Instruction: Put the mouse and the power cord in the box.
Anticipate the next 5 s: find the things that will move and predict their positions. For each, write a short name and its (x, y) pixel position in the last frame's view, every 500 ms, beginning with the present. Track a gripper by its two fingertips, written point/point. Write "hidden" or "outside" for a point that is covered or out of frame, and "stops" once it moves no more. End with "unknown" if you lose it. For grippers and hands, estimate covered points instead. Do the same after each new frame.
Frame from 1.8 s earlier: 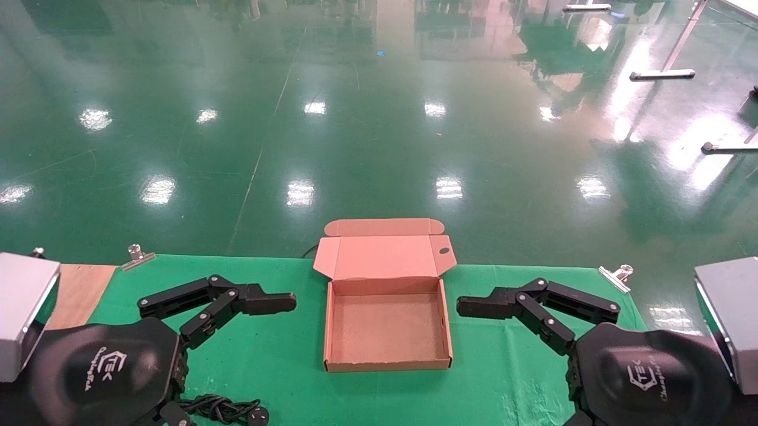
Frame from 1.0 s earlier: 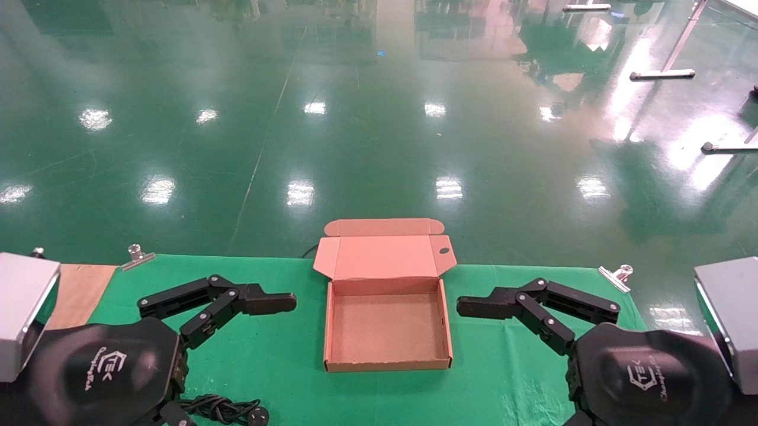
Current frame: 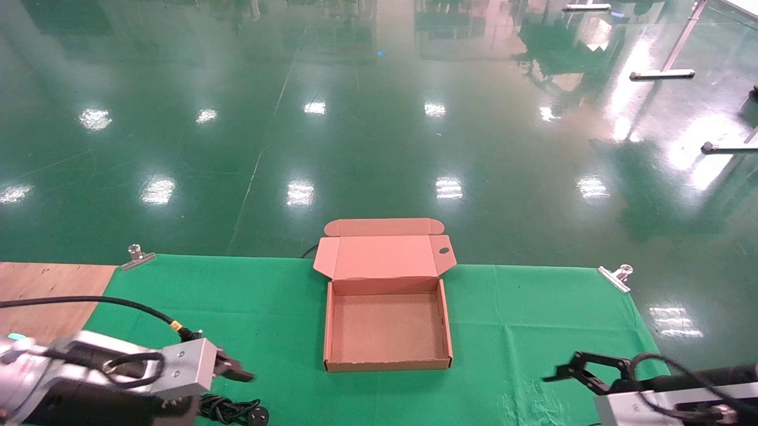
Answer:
black bundled power cord: (220, 411) (220, 411) (220, 411) (220, 411) (222, 413) (225, 416) (227, 419) (266, 330) (309, 247) (359, 206) (370, 246)
black wired mouse: hidden hidden hidden hidden hidden hidden hidden hidden (477, 273) (471, 246) (478, 270)
robot's left gripper: outside/(250, 382) (211, 425)/(221, 373) outside/(230, 382) outside/(225, 388) outside/(211, 393) (197, 424)/(202, 404) (204, 416)/(207, 405) (221, 354)/(223, 345) (292, 237)/(293, 230) (338, 201)/(339, 197) (353, 235)/(353, 231)
robot's right gripper: outside/(546, 401) outside/(563, 400) outside/(555, 421) outside/(553, 423) outside outside outside (544, 374)/(543, 369) (504, 241)/(503, 237) (463, 204)/(462, 200) (473, 221)/(472, 216)

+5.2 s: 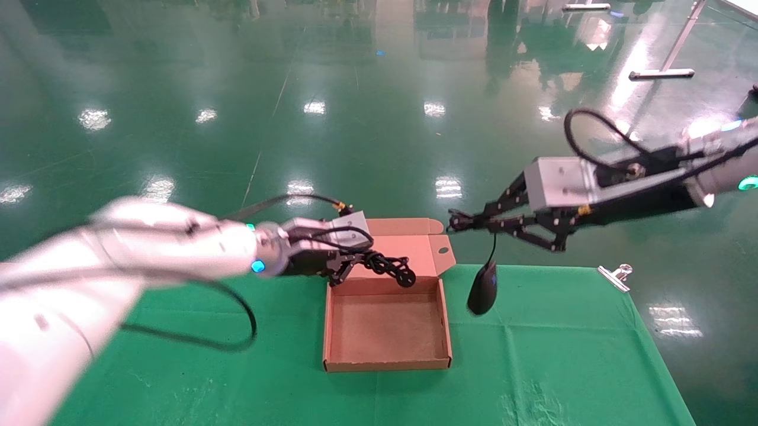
black bundled power cord: (374, 262) (391, 312) (390, 324) (381, 329) stops
black wired mouse: (481, 279) (487, 292) (470, 312) (445, 297) (408, 292) (407, 303) (398, 308) stops
robot's left gripper: (358, 252)/(357, 248) (375, 299)/(374, 295) (380, 305)/(379, 298) (364, 287)/(358, 267) (301, 297)/(289, 263) (283, 309)/(268, 269) (282, 309)/(267, 269) (282, 309)/(267, 269) (290, 310)/(274, 269) (312, 312)/(294, 268) (320, 319)/(303, 266)
robot's right gripper: (479, 237)/(478, 232) (484, 267)/(483, 262) (477, 274)/(476, 270) (439, 261)/(438, 257) (403, 271)/(402, 267) (390, 299)/(390, 296) (388, 328)/(387, 325) (388, 329)/(387, 323) (388, 340)/(386, 320) (376, 359)/(382, 319) (379, 360)/(394, 307)

